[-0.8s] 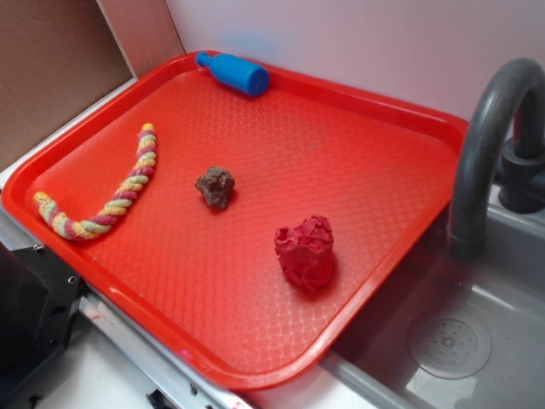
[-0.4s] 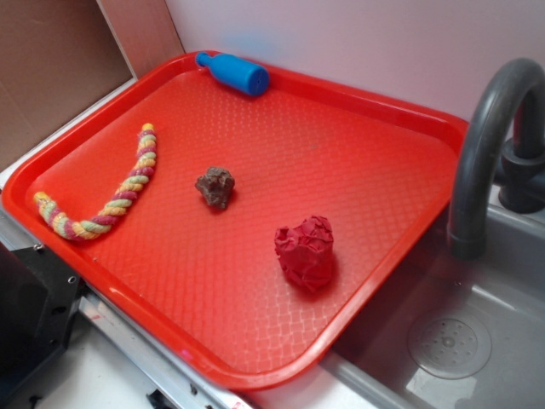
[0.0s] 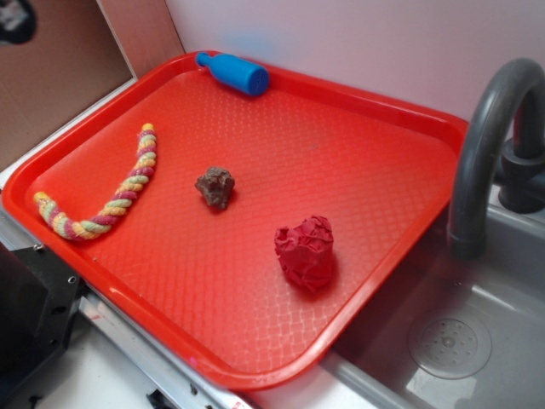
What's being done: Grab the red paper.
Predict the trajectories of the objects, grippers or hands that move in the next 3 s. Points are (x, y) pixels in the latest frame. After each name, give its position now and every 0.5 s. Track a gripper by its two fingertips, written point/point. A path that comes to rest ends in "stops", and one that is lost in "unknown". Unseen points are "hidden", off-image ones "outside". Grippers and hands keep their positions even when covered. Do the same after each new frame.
crumpled red paper: (305, 252) (305, 252) (305, 252) (305, 252) (300, 250) (293, 247) (286, 245)
robot's right gripper: outside/(29, 35) (103, 106)/(182, 77) (227, 185)/(309, 154) (283, 230)/(366, 212) (292, 260)/(373, 249) (299, 267)/(364, 259) (287, 253)/(341, 246)

